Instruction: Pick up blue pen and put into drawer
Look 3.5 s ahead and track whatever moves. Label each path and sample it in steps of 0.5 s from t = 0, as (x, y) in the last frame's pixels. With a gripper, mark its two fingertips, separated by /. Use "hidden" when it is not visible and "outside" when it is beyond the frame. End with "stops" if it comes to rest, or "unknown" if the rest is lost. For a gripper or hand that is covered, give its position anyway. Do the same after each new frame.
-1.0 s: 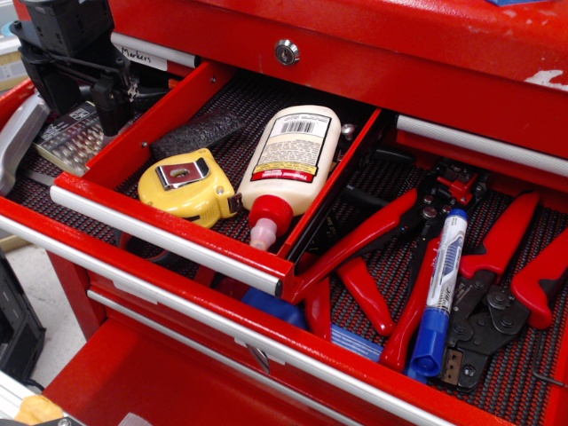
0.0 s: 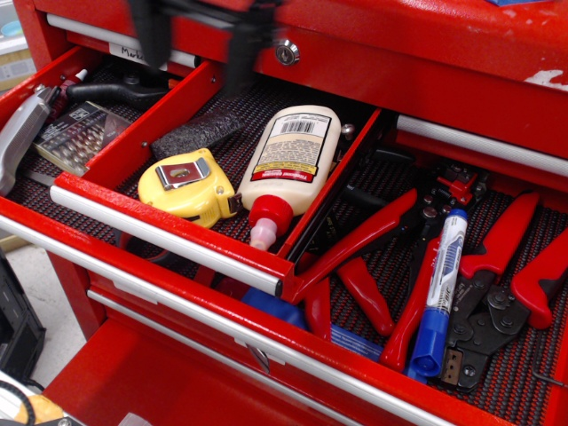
blue and white marker pen: (441, 293) (441, 293) (441, 293) (441, 293) (439, 295) (444, 270) (455, 226) (360, 110)
black robot gripper: (156, 69)/(234, 96) (314, 170)/(401, 197) (446, 268)/(535, 299) (434, 287)/(515, 321) (399, 294)/(487, 325) (416, 277)/(475, 296) (431, 239)/(477, 256) (333, 124)/(376, 140)

